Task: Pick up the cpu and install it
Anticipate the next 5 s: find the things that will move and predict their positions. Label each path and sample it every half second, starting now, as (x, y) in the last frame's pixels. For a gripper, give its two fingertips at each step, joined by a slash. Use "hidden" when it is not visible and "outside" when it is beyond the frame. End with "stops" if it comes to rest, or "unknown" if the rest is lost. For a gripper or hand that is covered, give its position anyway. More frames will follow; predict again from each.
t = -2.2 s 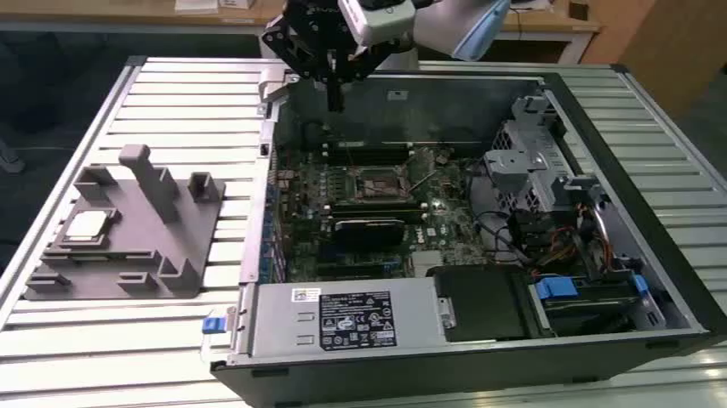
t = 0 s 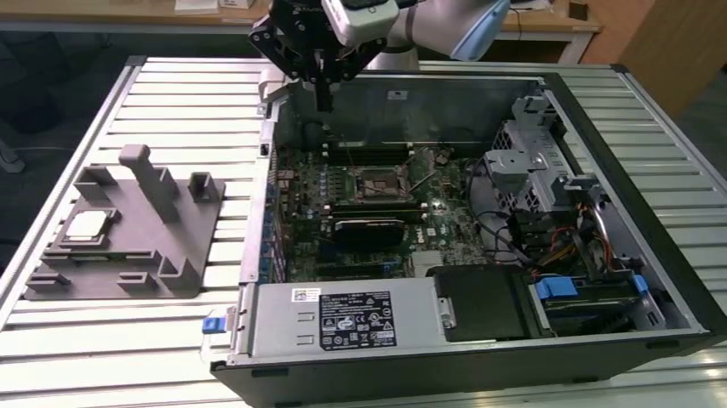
gripper: (324, 106)/(324, 106) (316, 106)/(316, 106) (309, 106)/(308, 106) (301, 106)/(301, 106) (294, 106)/(293, 106) (287, 106)/(286, 106) (279, 106)/(279, 106) (272, 106)/(272, 106) (266, 106)/(265, 106) (258, 106)/(257, 106) (249, 106)/(249, 106)

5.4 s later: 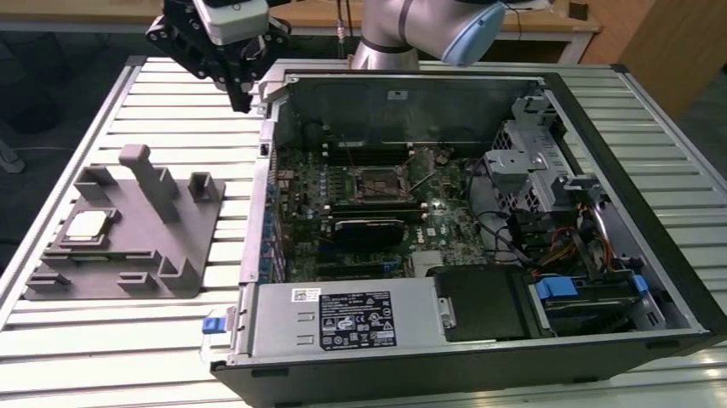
gripper: (243, 106)/(242, 106) (235, 106)/(235, 106) (227, 106)/(227, 106) (219, 106)/(219, 106) (211, 106)/(211, 106) (204, 106)/(203, 106) (197, 106)/(196, 106) (190, 106)/(190, 106) (184, 106)/(183, 106) (178, 106)/(177, 106) (172, 106)/(172, 106)

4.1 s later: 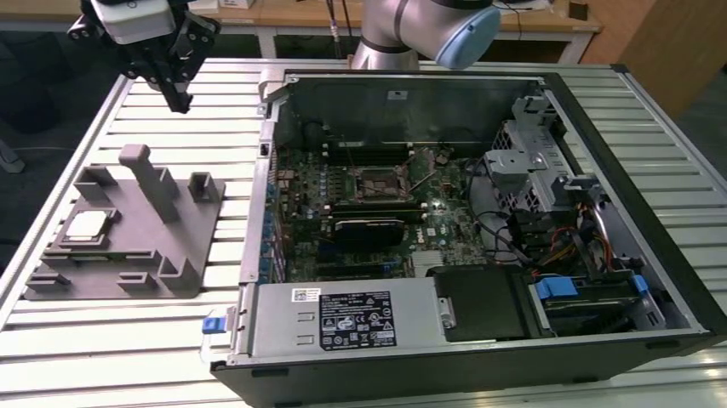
gripper: (182, 106)/(182, 106) (177, 106)/(176, 106) (171, 106)/(171, 106) (167, 106)/(166, 106) (162, 106)/(162, 106) (158, 106)/(158, 106) (154, 106)/(154, 106) (150, 106)/(149, 106) (145, 106)/(145, 106) (140, 106)/(139, 106) (133, 106)/(133, 106)

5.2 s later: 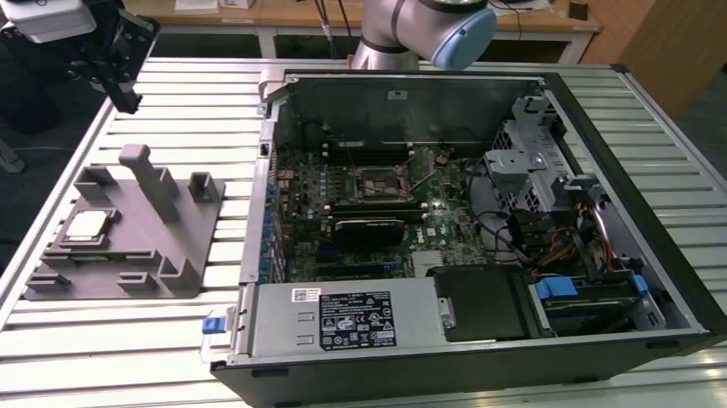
gripper: (131, 106)/(130, 106) (126, 106)/(125, 106) (121, 106)/(120, 106) (115, 107)/(115, 106) (109, 106)/(108, 106) (102, 107)/(101, 107) (94, 107)/(94, 107) (88, 107)/(87, 107) (82, 107)/(82, 107) (76, 107)/(75, 107) (68, 107)/(68, 107)

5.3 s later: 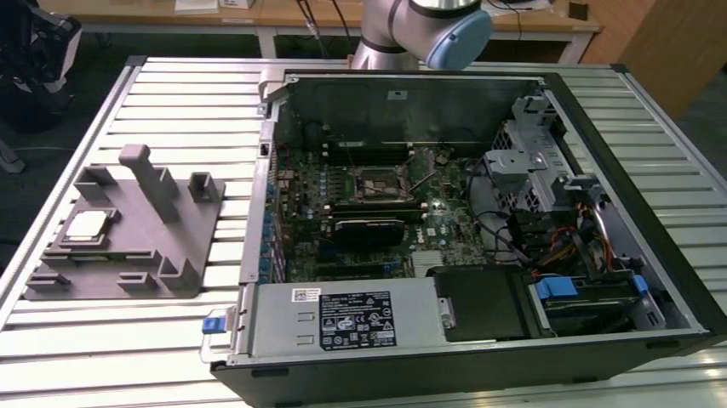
gripper: (64, 107)/(63, 107) (57, 107)/(57, 107) (51, 107)/(51, 107) (45, 107)/(44, 107) (39, 107)/(38, 107) (34, 108)/(33, 108) (37, 115)/(37, 115) (41, 123)/(41, 123) (44, 132)/(44, 132) (48, 140)/(47, 140) (51, 148)/(51, 148)

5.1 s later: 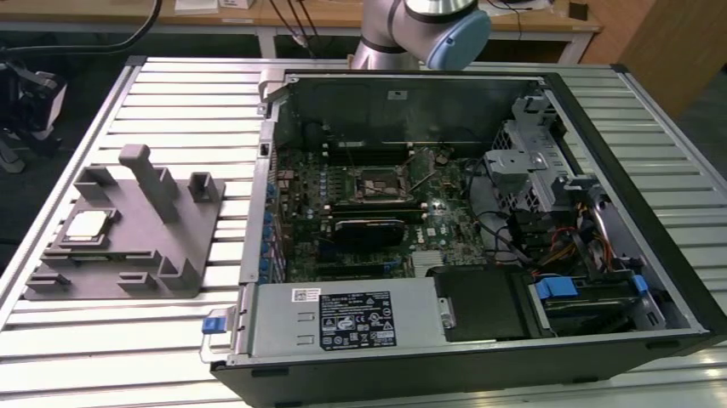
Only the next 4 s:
gripper: (52, 150)/(52, 150) (56, 157)/(55, 157) (59, 165)/(59, 165) (63, 172)/(62, 172) (64, 173)/(63, 173) (64, 174)/(63, 174) (65, 175)/(64, 175) stops

